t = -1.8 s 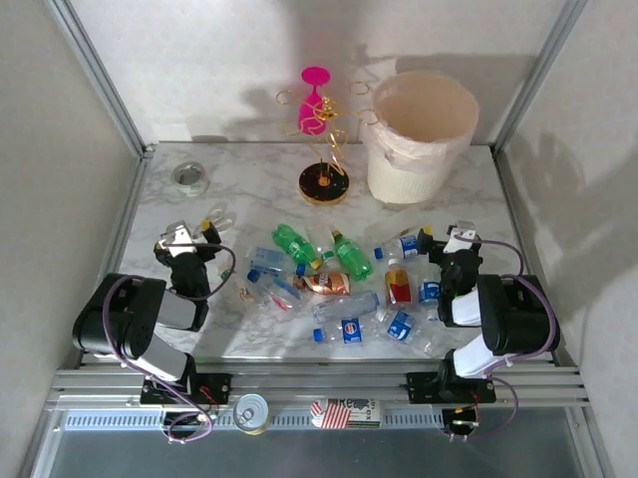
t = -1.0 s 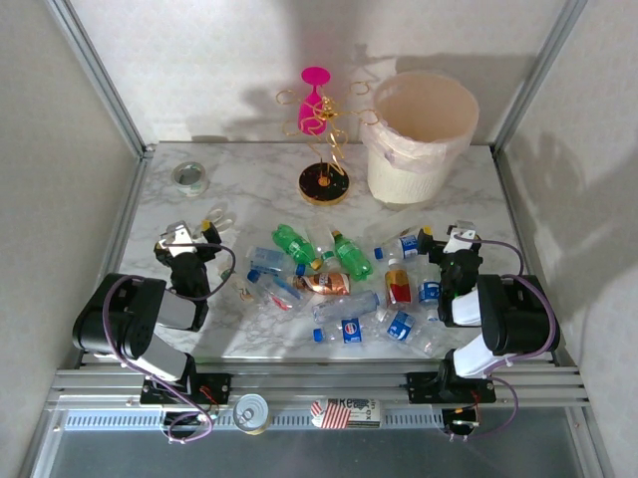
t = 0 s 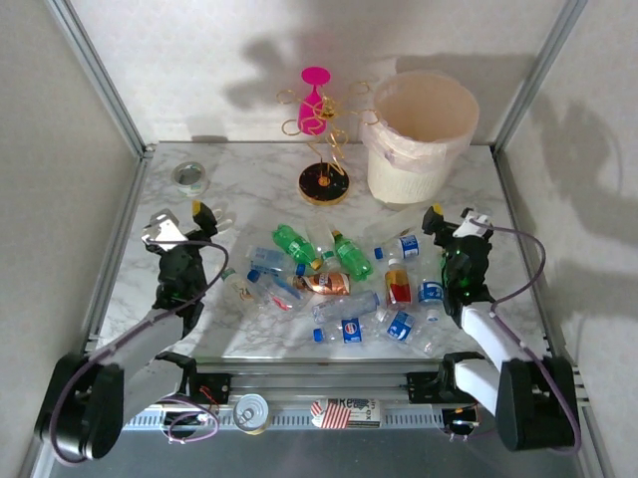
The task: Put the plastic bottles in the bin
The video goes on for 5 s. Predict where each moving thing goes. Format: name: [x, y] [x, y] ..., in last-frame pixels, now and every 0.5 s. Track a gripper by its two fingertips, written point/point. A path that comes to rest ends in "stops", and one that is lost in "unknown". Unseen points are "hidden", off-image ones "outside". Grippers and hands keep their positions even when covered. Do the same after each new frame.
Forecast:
clear bottle with blue label and white cap: [430, 286] [430, 286] [430, 286] [430, 286] [425, 281] [428, 279] [429, 193] [430, 118] [432, 97] hidden hidden
green bottle with yellow cap: [452, 276] [452, 276] [452, 276] [455, 279] [471, 281] [490, 273] [489, 274] [488, 275] [488, 275] hidden [488, 275]
robot's left gripper: [159, 220]/[194, 203] [221, 233]/[242, 218] [265, 234]/[290, 222] [266, 236]/[292, 224] [256, 236]/[282, 223] [247, 238]/[272, 225] [242, 243]/[268, 229] [251, 246]/[276, 233] [245, 255]/[270, 243] [243, 257]/[269, 246] [253, 252]/[280, 243]
robot's right gripper: [438, 206]/[473, 216] [410, 224]/[441, 237] [417, 255]/[441, 264] [420, 274]/[443, 282] [414, 271]/[439, 279] [416, 272]/[436, 278] [418, 206]/[437, 213] [423, 91]/[442, 98] [428, 81]/[445, 89] [419, 78]/[449, 90] [438, 127]/[474, 142]

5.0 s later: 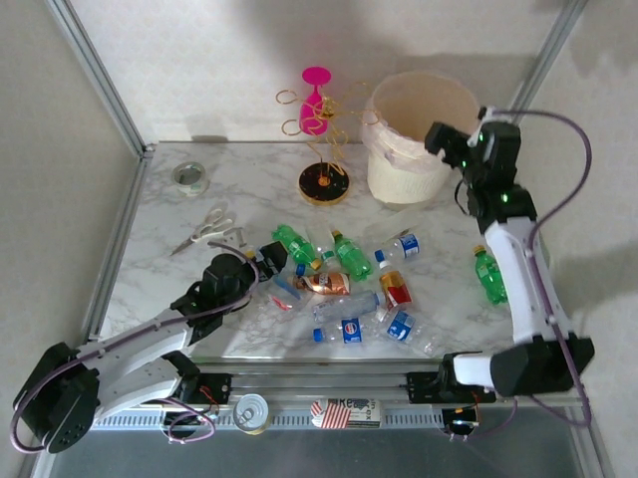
green bottle with yellow cap: [488, 275] hidden hidden hidden [474, 266] [476, 263] [470, 249] [460, 201] [465, 108] [426, 82] hidden
robot's left gripper: [253, 252]/[280, 243] [268, 251]/[294, 244] [269, 251]/[295, 243] [269, 251]/[295, 243] [270, 252]/[295, 244] [267, 249]/[293, 241] [267, 249]/[292, 240] [258, 249]/[281, 236] [250, 249]/[270, 236] [241, 250]/[261, 236] [236, 254]/[256, 239]
robot's right gripper: [438, 129]/[474, 144] [448, 230]/[481, 248] [484, 242]/[514, 266] [474, 249]/[501, 273] [462, 257]/[488, 279] [460, 265]/[479, 282] [458, 259]/[473, 272] [441, 214]/[456, 223] [443, 130]/[458, 135] [409, 103]/[429, 110] [402, 111]/[428, 116]

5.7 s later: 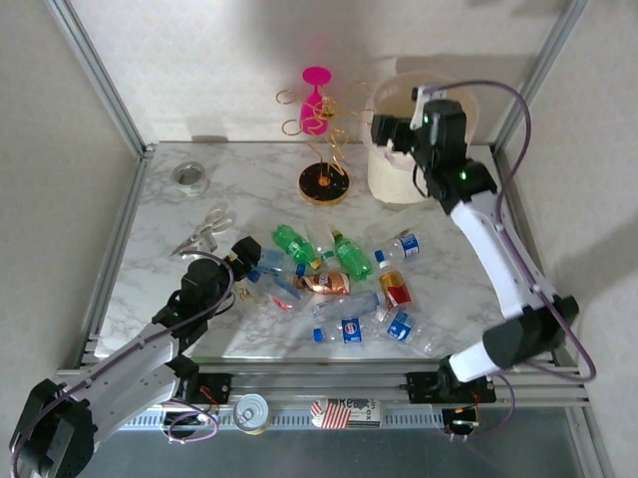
clear bottle with green neck band: [240, 289] [240, 289] [240, 289] [239, 288] [236, 286] [237, 274] [250, 239] [277, 236] [287, 240] [293, 241] [316, 225]
robot's left gripper: [231, 255]/[252, 239] [219, 270]/[244, 251] [227, 296]/[256, 279] [228, 307]/[258, 291] [226, 304]/[249, 291] [229, 295]/[246, 285] [249, 252]/[264, 249] [273, 251]/[288, 252] [283, 255]/[299, 258] [280, 255]/[304, 260] [250, 253]/[277, 250]
robot's right gripper: [382, 119]/[423, 120] [362, 198]/[396, 200] [357, 207]/[388, 214] [363, 210]/[393, 218] [361, 212]/[391, 221] [353, 218]/[382, 224] [322, 226]/[345, 223] [292, 239]/[313, 233] [281, 242]/[299, 236] [283, 241]/[295, 238] [304, 228]/[318, 229]

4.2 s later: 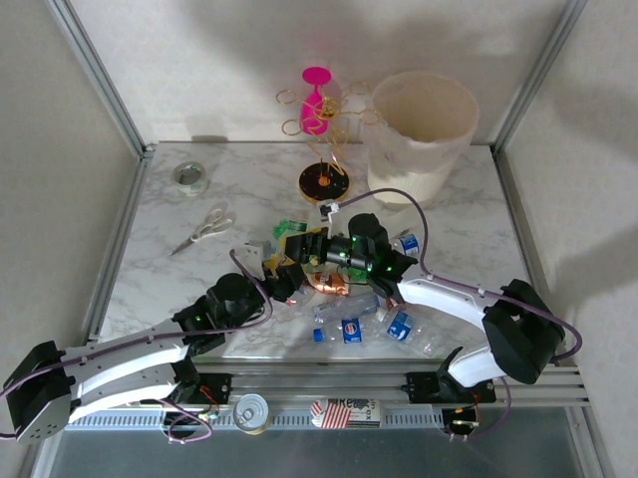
clear bottle with green neck band: [291, 242] [294, 240] [337, 211] [392, 150] [440, 90] [403, 126] hidden hidden hidden hidden hidden
robot's left gripper: [284, 255]/[301, 259] [275, 253]/[305, 259] [228, 256]/[252, 245] [220, 270]/[241, 252] [242, 270]/[265, 255] [242, 268]/[265, 253] [244, 266]/[267, 252] [262, 254]/[286, 242] [267, 254]/[290, 242] stops
robot's right gripper: [281, 242]/[297, 237] [286, 237]/[299, 235] [330, 209]/[346, 211] [404, 121]/[423, 126] [436, 79]/[454, 87] [418, 84]/[448, 98] [420, 105]/[455, 116] [380, 212]/[412, 220] [374, 252]/[404, 258] [380, 276]/[408, 281] [384, 279]/[408, 282]

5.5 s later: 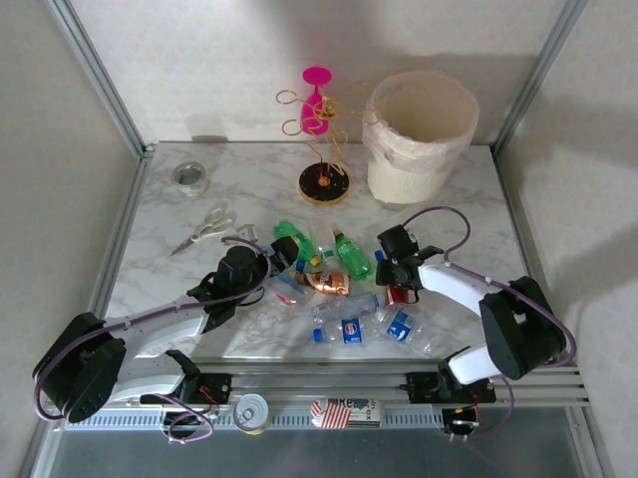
bottle with red and gold label: [396, 284] [399, 226] [408, 162] [432, 98] [421, 106] hidden hidden hidden hidden hidden hidden
robot's left gripper: [269, 253]/[292, 241] [266, 256]/[289, 243] [257, 258]/[279, 245] [249, 263]/[272, 250] [243, 264]/[265, 251] [243, 266]/[266, 252] [249, 259]/[273, 245] [253, 254]/[277, 240] [252, 255]/[274, 239] [249, 256]/[271, 240] [247, 257]/[269, 240]
robot's right gripper: [385, 277]/[404, 279] [382, 236]/[401, 239] [401, 141]/[419, 144] [433, 75]/[452, 83] [420, 83]/[437, 91] [420, 75]/[447, 88] [416, 143]/[447, 154] [410, 223]/[435, 242] [406, 239]/[424, 264] [400, 237]/[418, 262] [404, 239]/[421, 260]

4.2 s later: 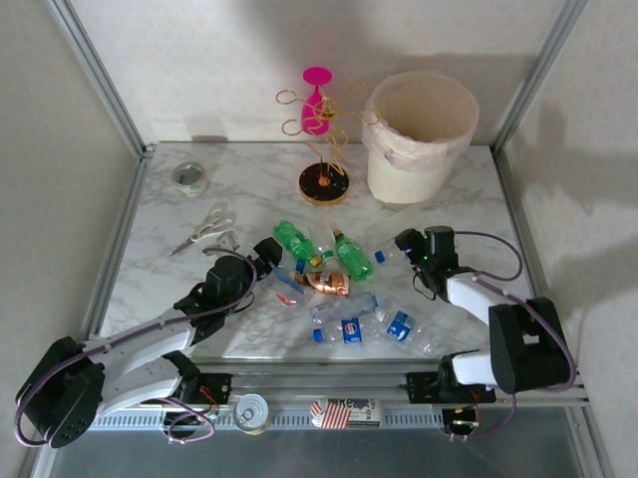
clear bottle with blue label and blue cap: [404, 247] [407, 249] [410, 252] [414, 255] [418, 256] [418, 243] [435, 174] [425, 109] [422, 94] hidden hidden
robot's left gripper: [252, 257]/[274, 241] [248, 256]/[270, 240] [247, 256]/[268, 240] [246, 257]/[267, 240] [243, 255]/[265, 239] [238, 255]/[259, 238] [230, 258]/[251, 240] [218, 261]/[238, 242] [213, 266]/[233, 247] [215, 268]/[234, 249] [226, 275]/[248, 254]
robot's right gripper: [403, 240]/[421, 265] [401, 237]/[418, 261] [411, 243]/[427, 264] [409, 245]/[425, 266] [414, 250]/[424, 263] [409, 233]/[420, 243] [427, 170]/[440, 176] [419, 99]/[433, 104] [411, 88]/[425, 94] [410, 82]/[443, 94] [437, 116]/[472, 127]

